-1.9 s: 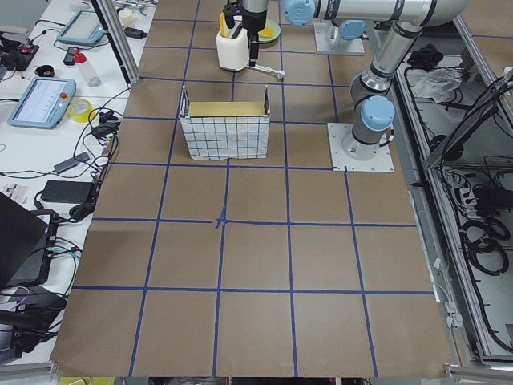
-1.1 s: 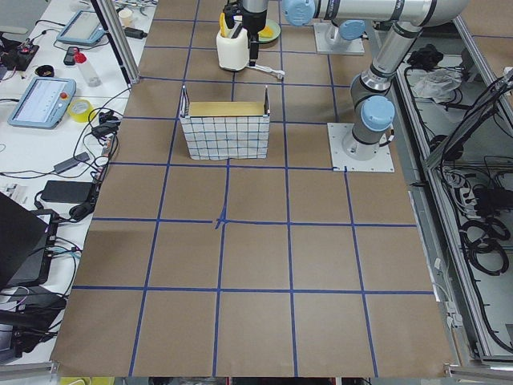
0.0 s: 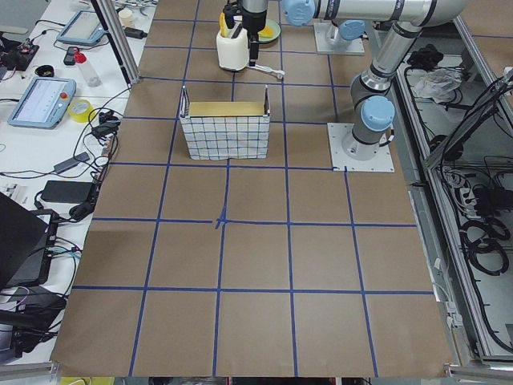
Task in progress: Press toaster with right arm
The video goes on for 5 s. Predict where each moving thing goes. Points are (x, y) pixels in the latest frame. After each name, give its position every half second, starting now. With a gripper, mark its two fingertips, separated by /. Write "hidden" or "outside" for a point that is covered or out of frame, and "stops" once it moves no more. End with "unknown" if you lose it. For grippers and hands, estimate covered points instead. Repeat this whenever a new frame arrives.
robot's right gripper: outside outside outside outside (238, 1)/(238, 1) (241, 7)/(241, 7) (242, 9)/(242, 9) (242, 9)/(242, 9) (241, 10)/(241, 10) (240, 12)/(240, 12) (240, 14)/(240, 14)

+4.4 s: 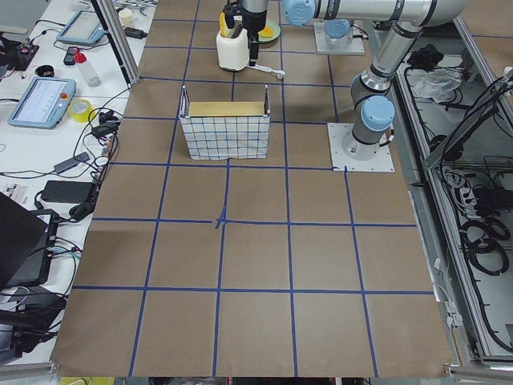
robot's right gripper: (240, 11)/(240, 11) (240, 13)/(240, 13) (241, 17)/(241, 17) (242, 17)/(242, 17) (244, 20)/(244, 20) (244, 22)/(244, 22) (243, 24)/(243, 24) (243, 26)/(243, 26) (242, 18)/(242, 18) (243, 2)/(243, 2) outside

